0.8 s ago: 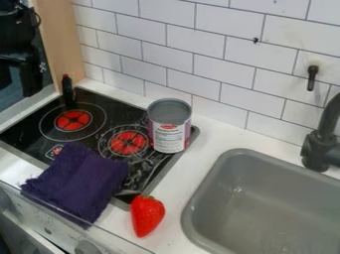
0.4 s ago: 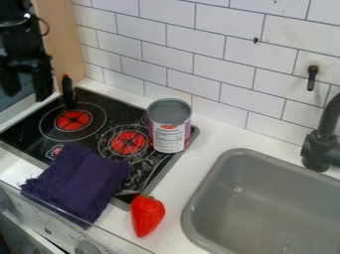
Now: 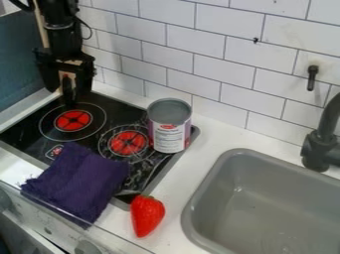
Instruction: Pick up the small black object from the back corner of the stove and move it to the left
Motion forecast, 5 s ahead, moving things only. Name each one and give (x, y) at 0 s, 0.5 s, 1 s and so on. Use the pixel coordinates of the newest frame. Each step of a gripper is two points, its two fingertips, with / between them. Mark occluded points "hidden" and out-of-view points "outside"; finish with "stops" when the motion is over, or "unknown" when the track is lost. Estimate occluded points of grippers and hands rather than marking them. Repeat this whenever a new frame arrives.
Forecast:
small black bottle with red cap: (68, 91) (68, 91) (70, 90) (71, 89) (64, 89) (56, 83) hidden hidden hidden (1, 156) (3, 157)
black robot gripper: (52, 91)/(83, 95) (52, 89)/(84, 92) (55, 90)/(87, 92) (58, 91)/(89, 93) (50, 92)/(74, 95) (49, 89)/(62, 92) outside outside outside (0, 162)/(10, 165) (1, 162)/(13, 165)

